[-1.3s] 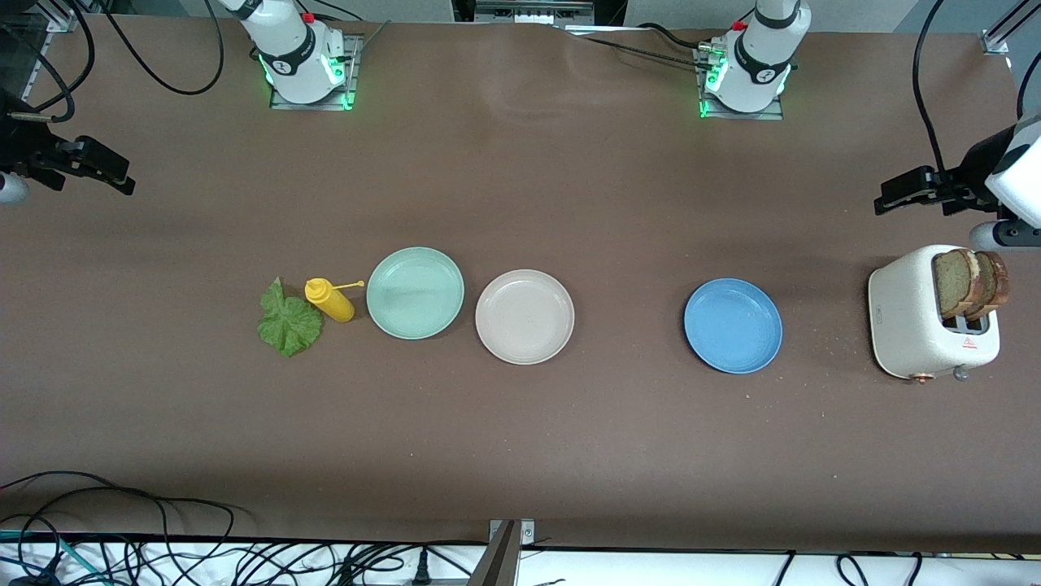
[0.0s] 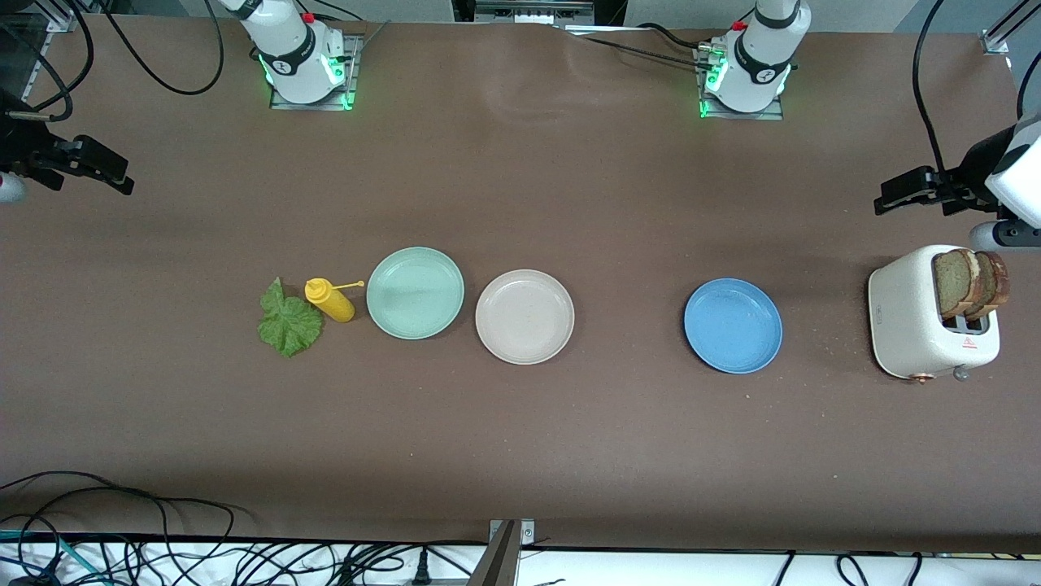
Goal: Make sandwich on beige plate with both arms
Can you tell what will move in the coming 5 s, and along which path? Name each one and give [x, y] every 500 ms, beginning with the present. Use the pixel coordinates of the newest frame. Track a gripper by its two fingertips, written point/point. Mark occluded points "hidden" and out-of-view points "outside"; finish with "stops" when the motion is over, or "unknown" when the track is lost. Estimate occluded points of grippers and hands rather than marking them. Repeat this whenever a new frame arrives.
robot's left gripper: [878, 207]/[941, 208] [878, 207]/[941, 208] [879, 209]/[941, 210] [878, 212]/[940, 213] [878, 212]/[940, 213] [877, 212]/[940, 213] [877, 212]/[939, 213] [876, 212]/[938, 213] [873, 222]/[934, 222] [870, 257]/[926, 253] [924, 270]/[988, 271]

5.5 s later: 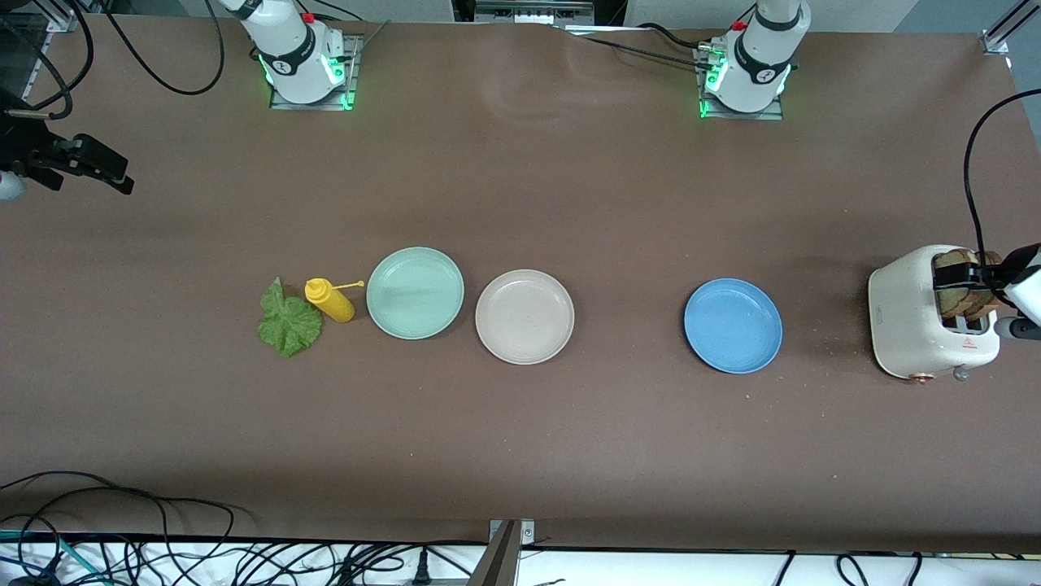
bread slice: [956, 285] [956, 285] [956, 285] [956, 285] [956, 285] [958, 286] [972, 288] [966, 285] [835, 278] [704, 270] [614, 271]
robot's left gripper: [937, 284]/[998, 289] [945, 282]/[1003, 289] [930, 278]/[986, 285] [928, 273]/[982, 280] [940, 272]/[974, 277] [954, 274]/[962, 275] [993, 271]/[999, 272] [994, 267]/[1000, 269] [854, 265]/[858, 267] [716, 261]/[719, 263] [628, 261]/[631, 263]

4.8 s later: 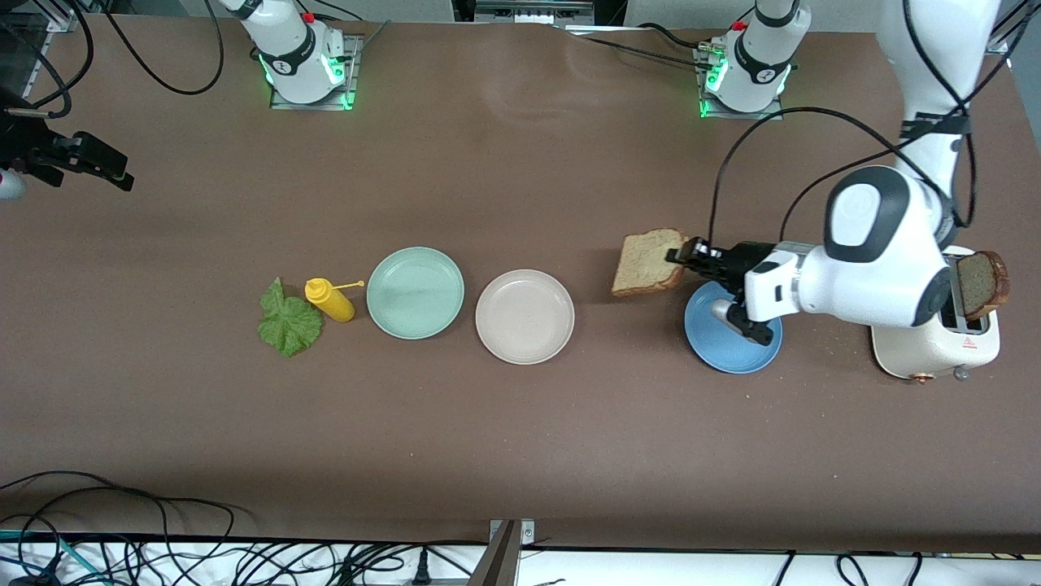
bread slice: [651, 262] [575, 280] [533, 294] [518, 302] [512, 307] [511, 310] [515, 313] stops
robot's left gripper: [668, 255]/[671, 257] [588, 270]/[592, 272] [540, 283]/[543, 284] [520, 291]/[523, 291] [519, 296]/[523, 296] [518, 297]/[522, 297] [515, 302]/[527, 303] [519, 308]/[555, 310] [548, 313]/[586, 318] [611, 323]/[653, 330] [672, 319]/[717, 326]
robot's right gripper: [62, 180]/[127, 185] [61, 180]/[126, 185] [61, 180]/[126, 185] [61, 180]/[126, 185] [60, 180]/[124, 185] [58, 180]/[122, 185] [58, 180]/[122, 185] [58, 180]/[122, 185] [60, 180]/[124, 185] [107, 225]/[164, 229] [182, 276]/[232, 276]

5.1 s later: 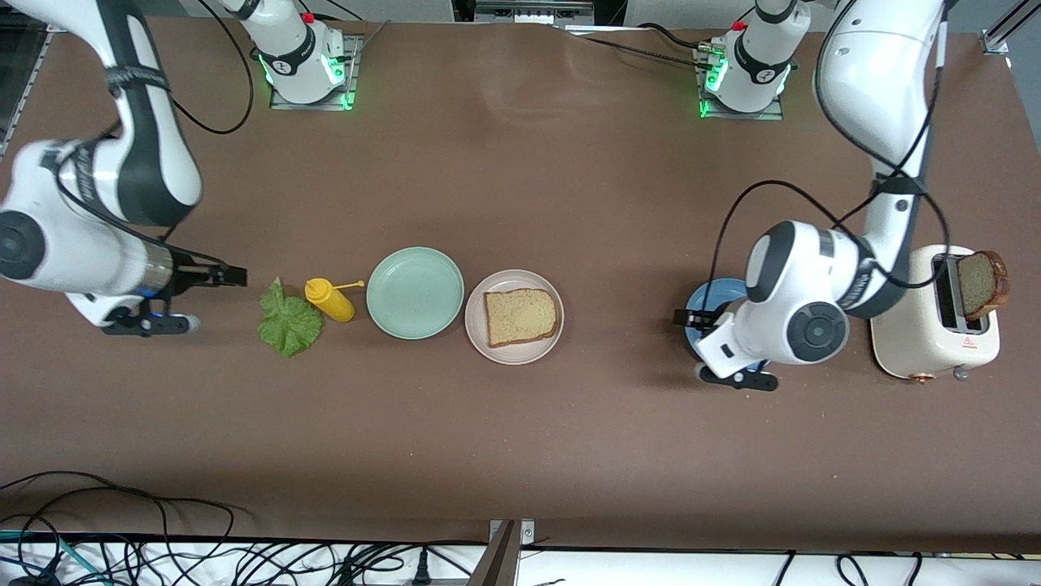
green lettuce leaf: [288, 321] [288, 321] [288, 321] [284, 318] [271, 314] [259, 312] [265, 304] [355, 302] [452, 317] [491, 320] [496, 325]
robot's left gripper: [681, 318]/[727, 325] [746, 320]/[797, 326] [777, 312]/[830, 319] [790, 298]/[845, 305] [803, 273]/[861, 281] [821, 242]/[881, 249] [830, 220]/[892, 225] [857, 206]/[921, 207] [873, 176]/[941, 176] [880, 170]/[948, 169] [876, 178]/[943, 176]
robot's right gripper: [191, 281]/[241, 281] [231, 301]/[276, 301] [254, 303]/[295, 302] [270, 304]/[294, 303] [276, 308]/[281, 308] [251, 307]/[256, 307] [270, 294]/[274, 294] [359, 290]/[363, 291] [457, 310]/[460, 312] [497, 302]/[499, 304] [496, 295]/[519, 313]

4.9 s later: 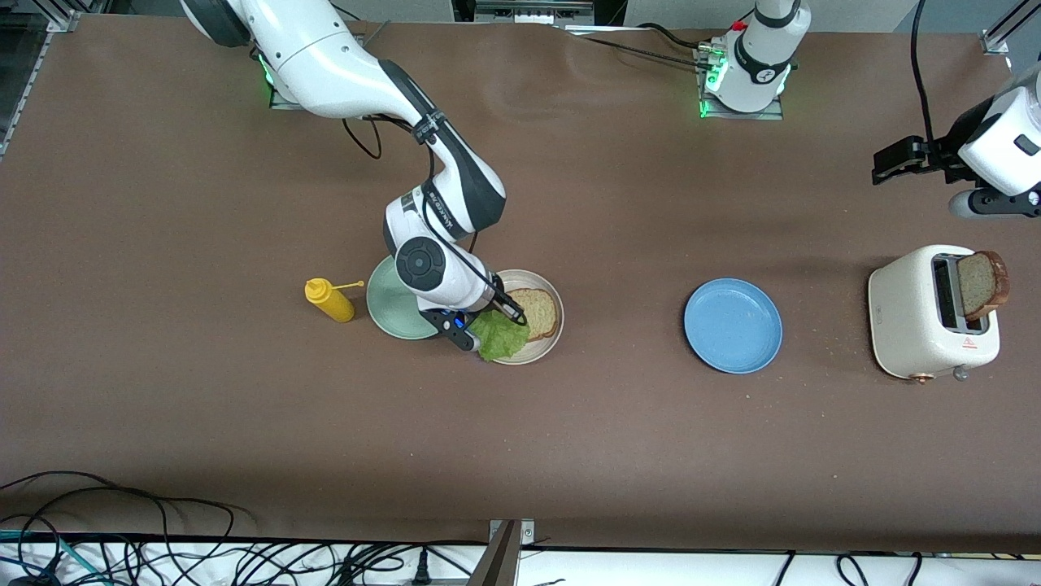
robot's right gripper: [498, 297]/[513, 309] [480, 298]/[513, 325] [407, 295]/[451, 312] [302, 279]/[354, 281] [238, 272]/[289, 264] [232, 277]/[264, 255] [237, 284]/[257, 248] [263, 296]/[272, 255] [297, 304]/[296, 259] [298, 318]/[297, 273] [321, 324]/[320, 279]

